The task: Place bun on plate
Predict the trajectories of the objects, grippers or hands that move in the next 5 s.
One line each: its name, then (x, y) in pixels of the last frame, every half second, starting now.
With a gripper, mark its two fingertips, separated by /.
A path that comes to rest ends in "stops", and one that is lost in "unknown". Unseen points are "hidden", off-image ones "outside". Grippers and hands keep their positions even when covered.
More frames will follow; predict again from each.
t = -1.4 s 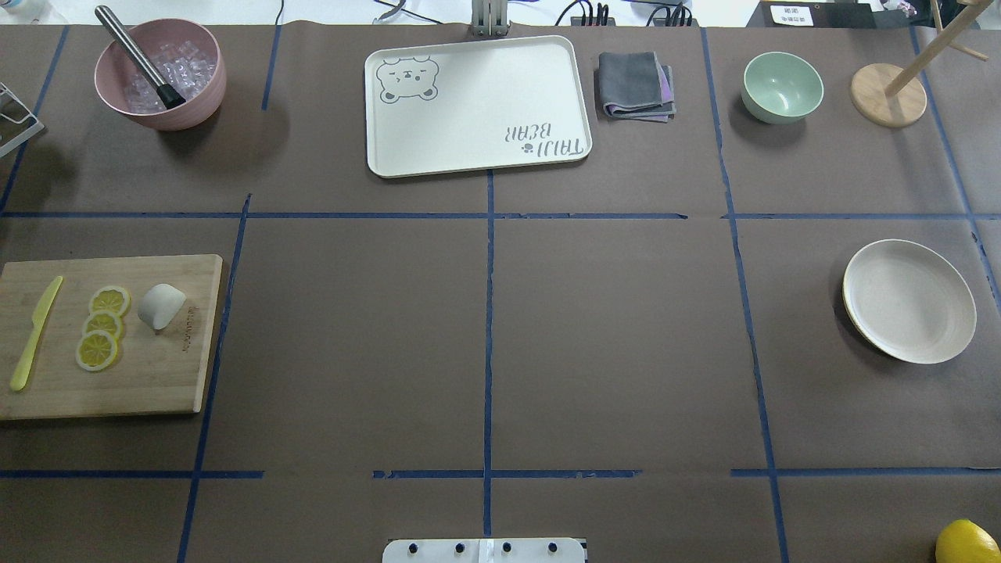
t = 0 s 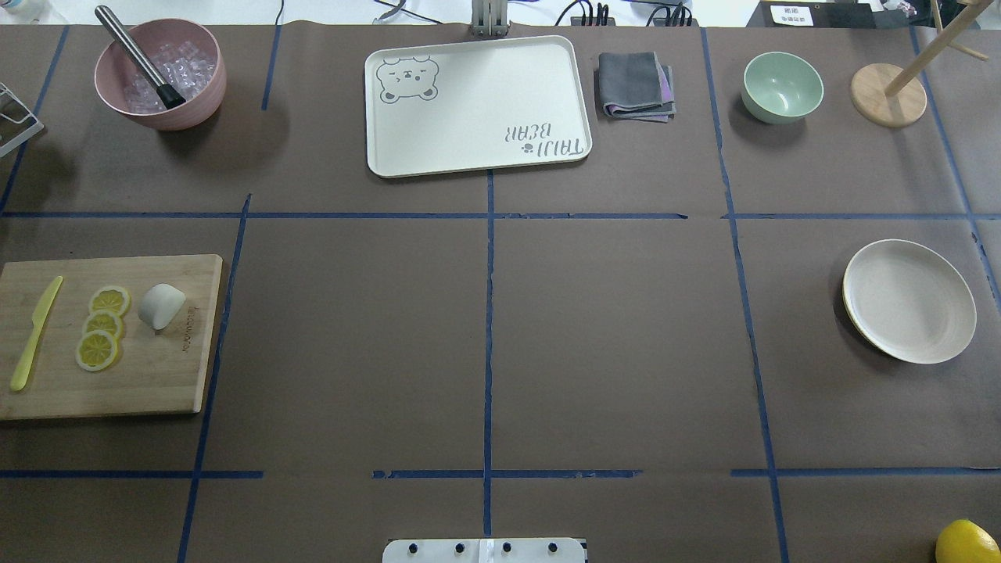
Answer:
white round plate: (909, 300) (909, 300) (909, 300) (909, 300) (909, 300) (909, 300) (812, 273) (713, 245) (601, 241) (499, 277) (496, 286)
robot's right gripper: outside outside outside (968, 271)/outside (935, 284)/(981, 289) (935, 292)/(972, 297) (940, 290)/(944, 290) (843, 241)/(845, 242) (629, 266)/(631, 267) (558, 295)/(560, 296) (553, 303)/(555, 304)

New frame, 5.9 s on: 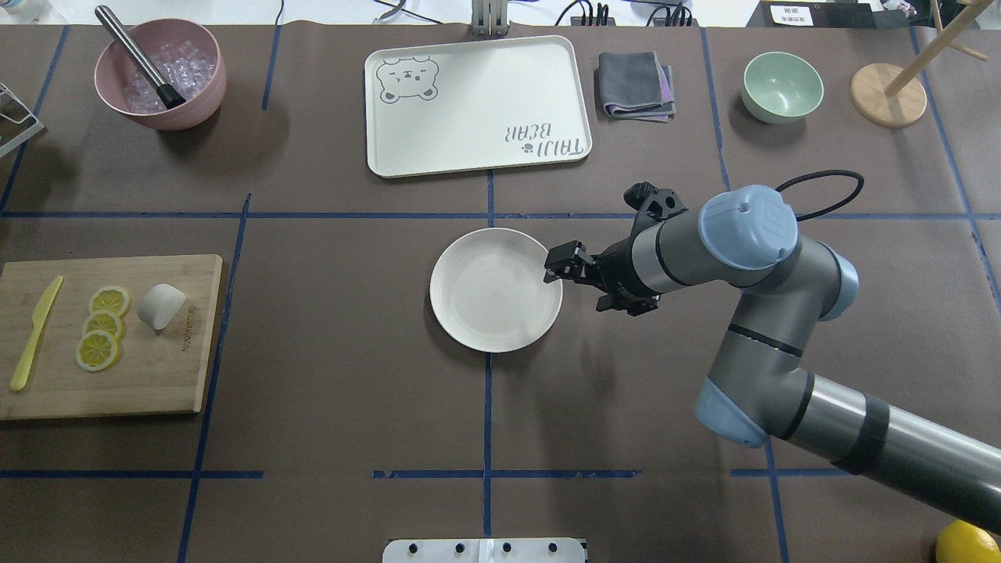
white bun: (161, 306) (161, 306) (161, 306) (161, 306) (161, 306) (161, 306) (161, 306) (161, 306) (161, 306) (177, 300) (196, 290)
robot's left gripper: outside outside outside outside/(32, 258) (80, 271)/(130, 293) (110, 290)/(159, 314) (127, 293)/(174, 317) (142, 298)/(185, 321) (150, 302)/(186, 322) (173, 303)/(192, 313) (240, 276)/(258, 282)
robot's right gripper: (549, 278)/(594, 303) (678, 229)/(727, 260) (880, 245)/(930, 260) (992, 279)/outside outside stops

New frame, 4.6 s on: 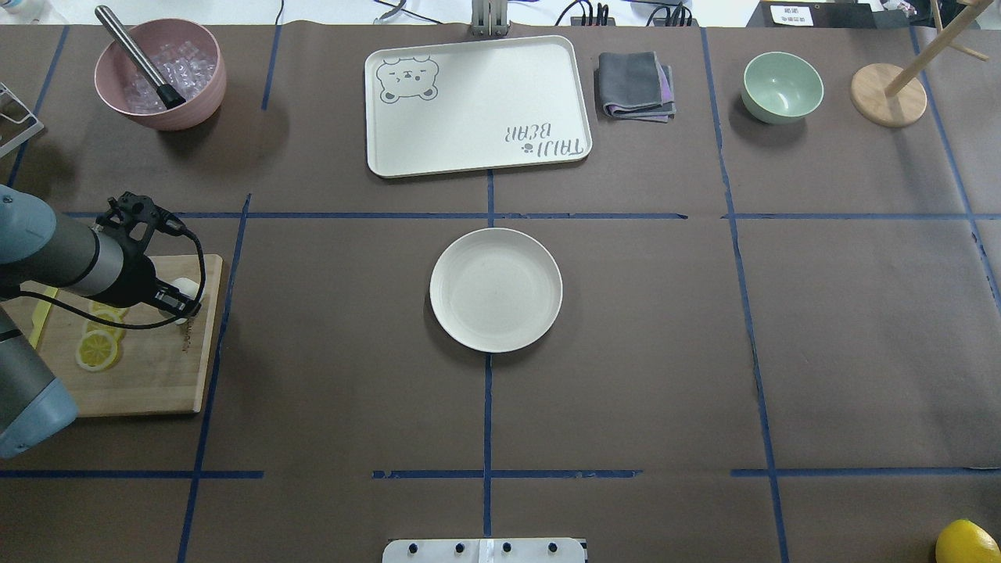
white bun: (181, 299) (221, 288) (371, 276) (491, 273) hidden hidden hidden hidden (496, 297) stops
robot's left gripper: (180, 300)/(198, 309) (271, 273)/(289, 278) (411, 285)/(431, 286) (472, 280)/(492, 280) (484, 297)/(504, 298) (487, 298)/(510, 299) (469, 296)/(524, 298) (453, 290)/(513, 295) (374, 275)/(438, 288) (220, 237)/(282, 257) (40, 201)/(100, 224)

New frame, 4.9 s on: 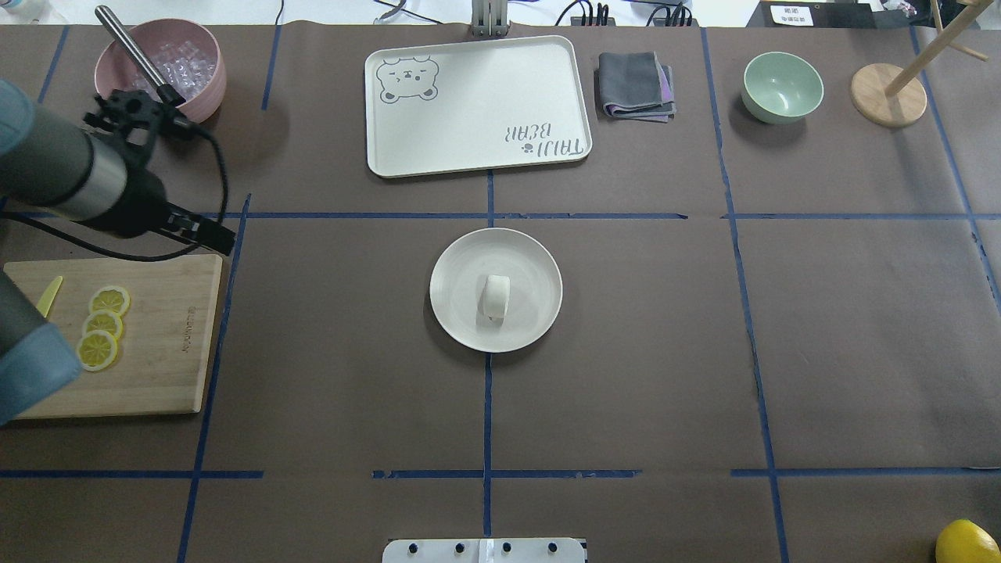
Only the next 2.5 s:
robot's left gripper: (82, 210)/(143, 232) outside outside outside outside outside

